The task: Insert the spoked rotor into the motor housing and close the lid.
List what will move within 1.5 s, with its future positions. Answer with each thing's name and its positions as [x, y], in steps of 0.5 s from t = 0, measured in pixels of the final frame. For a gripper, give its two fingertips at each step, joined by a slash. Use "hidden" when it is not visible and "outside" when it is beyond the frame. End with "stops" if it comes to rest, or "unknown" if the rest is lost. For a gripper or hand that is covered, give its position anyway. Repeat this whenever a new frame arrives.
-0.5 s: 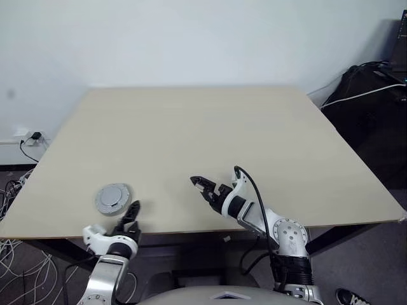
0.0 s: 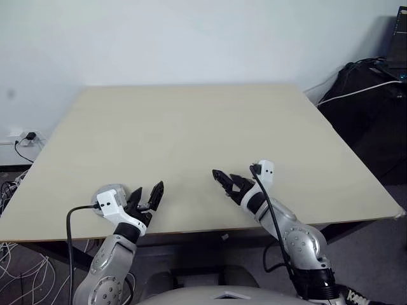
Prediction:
left gripper: [141, 187]/[162, 181] [140, 187]/[163, 185] [138, 187]/[163, 189] [137, 189]/[163, 193]
right gripper: [212, 170]/[230, 174] [213, 179]/[233, 178] [214, 188]/[236, 181] [215, 193]/[238, 182]

